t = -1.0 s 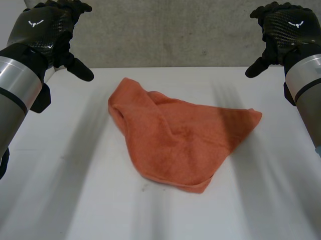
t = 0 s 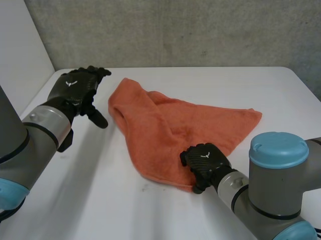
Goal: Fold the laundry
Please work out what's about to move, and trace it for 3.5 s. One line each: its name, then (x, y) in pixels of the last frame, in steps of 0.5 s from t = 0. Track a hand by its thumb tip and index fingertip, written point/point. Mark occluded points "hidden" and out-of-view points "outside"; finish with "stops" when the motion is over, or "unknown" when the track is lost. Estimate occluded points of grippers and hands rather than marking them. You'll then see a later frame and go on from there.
orange towel: (176, 134) (176, 130) (176, 126) (173, 124) (165, 126) (159, 128) (158, 129) (155, 128)
left robot hand: (105, 125)/(110, 74) (120, 131)/(124, 95) (135, 137)/(137, 117) (140, 139)/(142, 128) (131, 135)/(134, 124) (120, 132)/(124, 121) (107, 131)/(109, 120) (101, 130)/(104, 119)
right robot hand: (196, 190)/(184, 164) (199, 175)/(190, 154) (202, 160)/(196, 145) (205, 145)/(200, 133) (206, 131)/(201, 120) (210, 125)/(206, 110) (217, 147)/(215, 116) (202, 160)/(197, 139)

